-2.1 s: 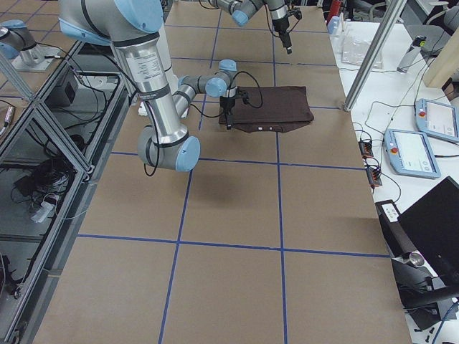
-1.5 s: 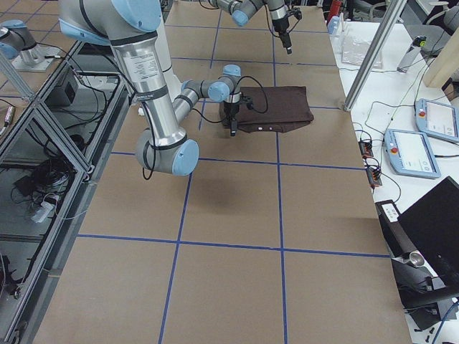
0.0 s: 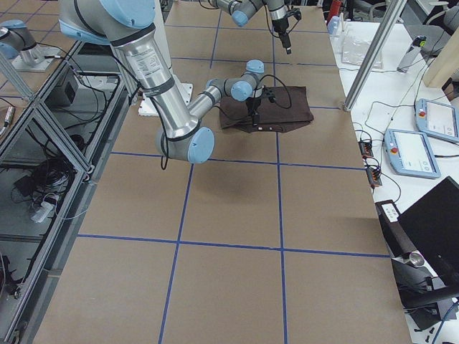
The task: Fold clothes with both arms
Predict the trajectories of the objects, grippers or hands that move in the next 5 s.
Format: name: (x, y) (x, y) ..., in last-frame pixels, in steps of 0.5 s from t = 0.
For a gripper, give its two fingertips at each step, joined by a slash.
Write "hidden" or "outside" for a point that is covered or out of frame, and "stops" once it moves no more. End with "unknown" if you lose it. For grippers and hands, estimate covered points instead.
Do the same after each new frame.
robot's right gripper: (250, 116)/(254, 127) (247, 120)/(251, 131) (251, 126)/(254, 137) (254, 133)/(258, 145) (266, 115)/(271, 127) (273, 117)/(278, 128) (279, 126)/(283, 137) (289, 132)/(293, 143) (292, 121)/(297, 132) (283, 119)/(288, 130) (288, 120)/(293, 130)

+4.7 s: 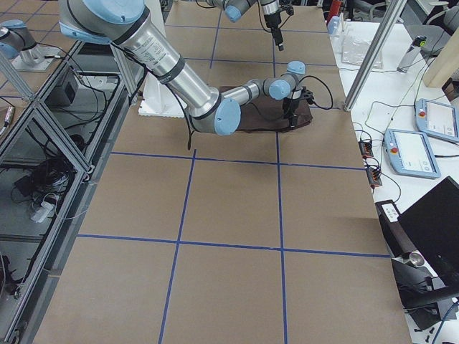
robot's left gripper: (278, 46)/(281, 52) (277, 45)/(280, 50) (277, 45)/(280, 50) (274, 47)/(277, 52) (251, 60)/(257, 64) (229, 76)/(237, 81) (221, 84)/(229, 90) (222, 84)/(228, 90) (222, 85)/(228, 90) (223, 87)/(227, 90) (224, 88)/(226, 89)
robot's right gripper: (285, 119)/(290, 129) (291, 122)/(296, 132) (305, 132)/(310, 142) (310, 120)/(315, 132) (293, 108)/(297, 120) (269, 108)/(271, 122) (261, 104)/(262, 118) stops

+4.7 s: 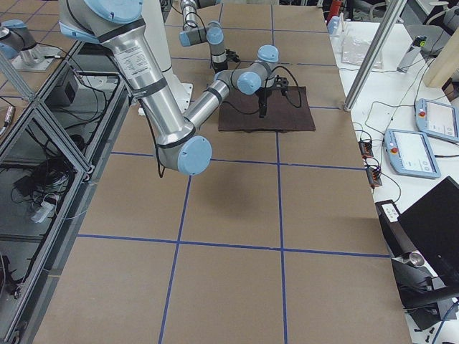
robot's right gripper: (260, 104)/(261, 117) (260, 104)/(261, 117) (260, 104)/(261, 118) (260, 104)/(261, 118) (260, 104)/(261, 118) (260, 104)/(261, 118) (260, 105)/(261, 119) (259, 103)/(258, 117) (242, 100)/(235, 112) (231, 107)/(221, 118) (227, 115)/(218, 125)

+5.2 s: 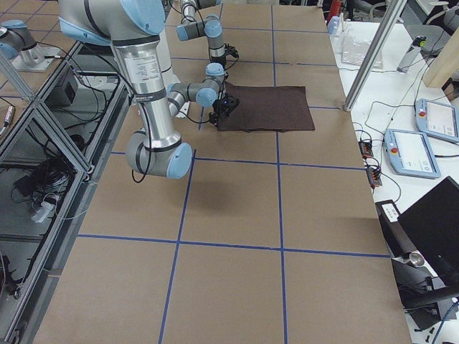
dark brown shirt: (264, 109) (264, 109) (263, 108) (262, 108) (257, 107) (252, 106) (249, 104) (255, 103) (260, 102) (266, 102) (270, 105)
robot's left gripper: (223, 85)/(223, 85) (223, 85)/(223, 85) (223, 85)/(224, 85) (223, 85)/(223, 85) (223, 84)/(223, 85) (219, 79)/(219, 79) (206, 72)/(207, 72) (217, 68)/(217, 68) (247, 71)/(248, 71) (287, 73)/(289, 74) (296, 64)/(302, 70)
robot's right gripper: (227, 117)/(217, 126) (226, 118)/(217, 128) (225, 120)/(217, 127) (224, 121)/(221, 124) (224, 118)/(224, 118) (221, 110)/(220, 111) (207, 103)/(207, 104) (226, 101)/(226, 102) (259, 103)/(258, 104) (286, 113)/(283, 116) (303, 115)/(296, 128)

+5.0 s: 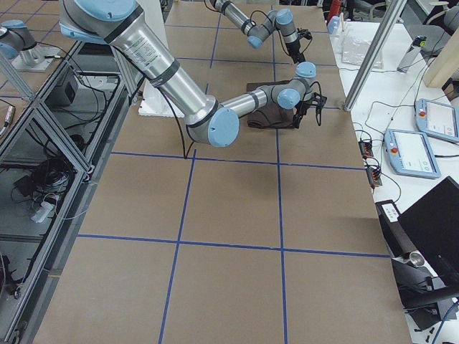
robot's left gripper: (296, 64)/(302, 69) (289, 44)/(292, 50) outside/(281, 7) outside outside outside stops
robot's right gripper: (303, 116)/(297, 128) (316, 143)/(316, 157) (302, 184)/(307, 204) (268, 209)/(272, 234) (257, 215)/(260, 240) (250, 219)/(252, 244) (244, 220)/(245, 246) stops

